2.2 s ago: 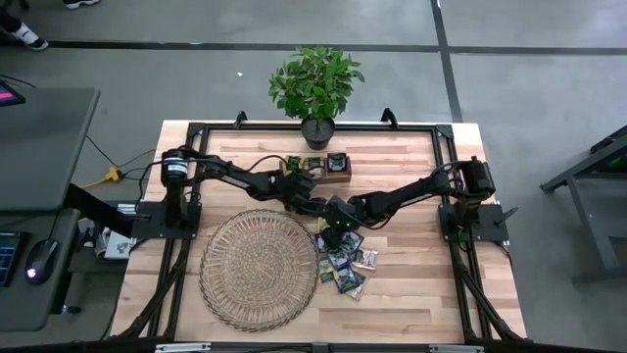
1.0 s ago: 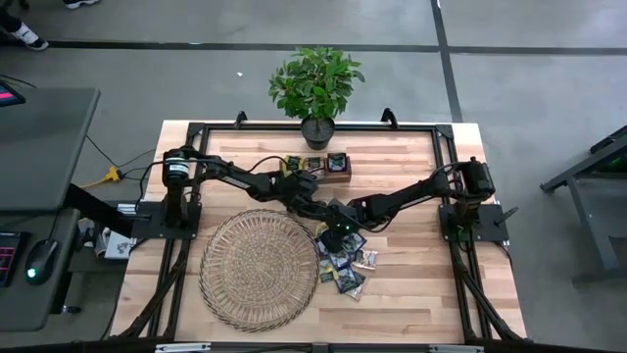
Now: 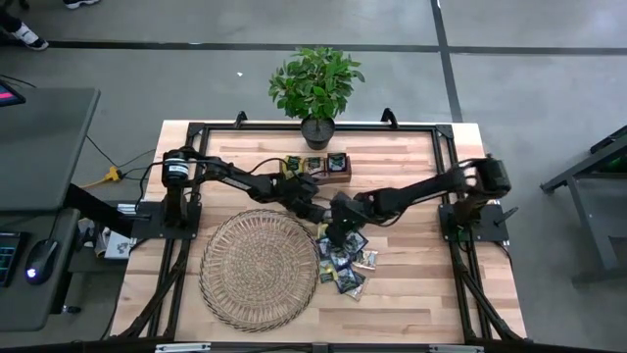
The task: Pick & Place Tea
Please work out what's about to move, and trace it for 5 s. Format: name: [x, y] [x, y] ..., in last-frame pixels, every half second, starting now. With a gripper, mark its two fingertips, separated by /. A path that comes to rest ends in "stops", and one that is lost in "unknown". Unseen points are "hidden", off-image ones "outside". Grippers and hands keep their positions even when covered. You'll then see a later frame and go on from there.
yellow-green tea bag: [324, 227] [323, 219] [319, 210] [308, 191] [297, 173] [293, 167] stops
robot's left gripper: [321, 220]/[321, 220] [321, 215]/[321, 215] [318, 207]/[318, 207] [308, 187]/[308, 187] [292, 166]/[292, 166] [287, 162]/[287, 162] [290, 163]/[290, 163] [287, 159]/[287, 159] [289, 162]/[289, 162] [289, 161]/[289, 162] [289, 160]/[292, 167]
robot's right gripper: [336, 225]/[336, 225] [350, 219]/[350, 219] [362, 224]/[362, 224] stops

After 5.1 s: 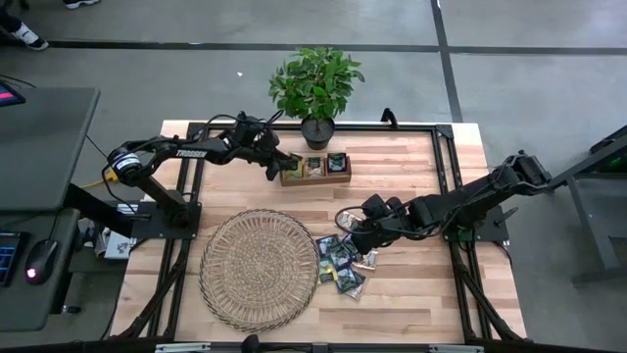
robot's left gripper: [290, 159]/[293, 166] [293, 167]/[295, 173] [300, 212]/[300, 212] [312, 236]/[312, 236] [323, 244]/[323, 244] stops
robot's right gripper: [361, 224]/[361, 224] [359, 230]/[359, 230] [342, 238]/[342, 238] [343, 234]/[343, 234] [348, 233]/[348, 233] [345, 234]/[348, 233] [343, 235]/[350, 232] [337, 243]/[347, 237] [333, 243]/[342, 237] [346, 243]/[355, 237] [337, 236]/[347, 230]

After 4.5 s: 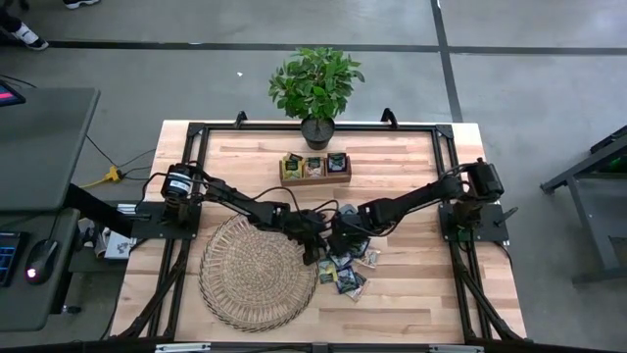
dark green tea bag: hidden hidden hidden hidden hidden hidden hidden hidden [331, 246] hidden [360, 194]
robot's left gripper: [323, 246]/[323, 246] [323, 246]/[323, 246] [323, 247]/[323, 247] [323, 247]/[323, 247] [323, 247]/[323, 247] [323, 248]/[323, 248] [323, 249]/[323, 249] [321, 254]/[321, 254] [321, 245]/[321, 245] [316, 227]/[316, 227] [305, 219]/[305, 219]
robot's right gripper: [345, 243]/[355, 237] [337, 236]/[347, 230] [336, 240]/[345, 234] [335, 243]/[345, 237] [331, 247]/[341, 242] [334, 247]/[340, 243] [338, 242]/[338, 242] [337, 242]/[337, 242] [338, 240]/[338, 240] [353, 216]/[353, 216] [363, 194]/[363, 194]

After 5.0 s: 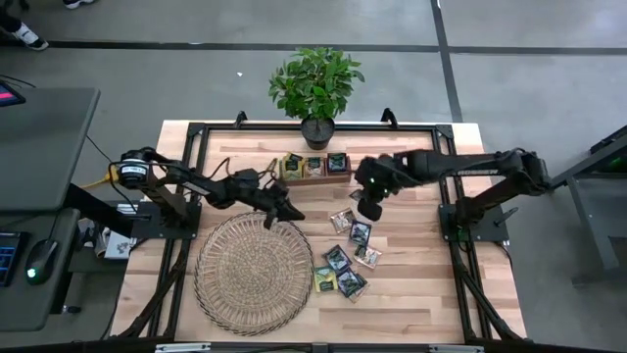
dark green tea bag: [360, 194] hidden hidden hidden [335, 165] stops
robot's left gripper: [305, 219]/[305, 219] [297, 214]/[297, 214] [297, 214]/[297, 214] [297, 215]/[297, 216] [297, 216]/[297, 216] [296, 219]/[296, 219] [303, 230]/[303, 230] [324, 225]/[324, 225] [339, 227]/[339, 227] stops
robot's right gripper: [363, 194]/[363, 194] [351, 177]/[351, 177] [338, 164]/[338, 164] [336, 160]/[336, 160] [337, 159]/[337, 159] [338, 165]/[339, 158] [343, 184]/[346, 176] [354, 199]/[359, 193] [357, 209]/[363, 205] [355, 211]/[361, 209] [357, 216]/[365, 214]

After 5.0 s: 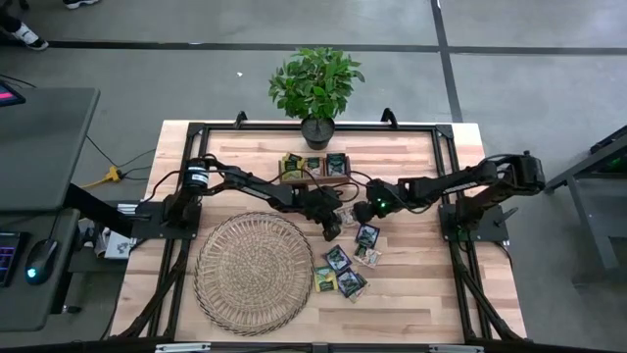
pale pink tea bag: [344, 218] [344, 218] [344, 218] [345, 218] [349, 220] [354, 222] [359, 225] [358, 226] [355, 228] stops
robot's left gripper: [336, 223]/[336, 223] [336, 224]/[336, 224] [336, 225]/[336, 225] [335, 229]/[335, 229] [329, 223]/[329, 223] [327, 231]/[327, 231] [346, 231]/[346, 231] [351, 223]/[351, 223] [356, 217]/[354, 226] [356, 217]/[355, 221] [355, 220]/[355, 220]
robot's right gripper: [357, 216]/[365, 214] [355, 216]/[361, 214] [352, 219]/[356, 218] [355, 219]/[355, 219] [354, 219]/[354, 219] [364, 213]/[364, 213] [371, 221]/[371, 221] [371, 226]/[371, 226] [360, 226]/[360, 226] stops

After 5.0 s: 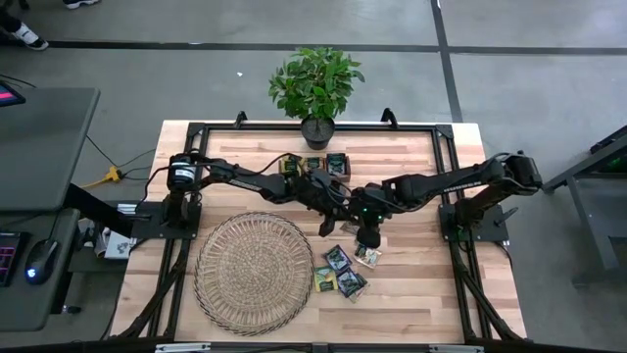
pale pink tea bag: [351, 227] [349, 226] [342, 192] [324, 165] [316, 164] stops
robot's left gripper: [355, 220]/[355, 220] [352, 217]/[352, 217] [344, 186]/[344, 186] [321, 163]/[321, 163] [315, 156]/[315, 156] [311, 155]/[311, 155] [312, 156]/[313, 157] [311, 156]/[315, 159] [310, 160]/[311, 160] [309, 165]/[309, 165] [307, 164]/[307, 164]
robot's right gripper: [358, 224]/[358, 223] [365, 228]/[369, 217] [385, 212]/[393, 199] [384, 212]/[393, 199] [384, 212]/[393, 199] [384, 211]/[392, 198] [382, 211]/[390, 198] [380, 211]/[389, 198] [379, 209]/[388, 196] [378, 207]/[387, 195] [375, 203]/[384, 191]

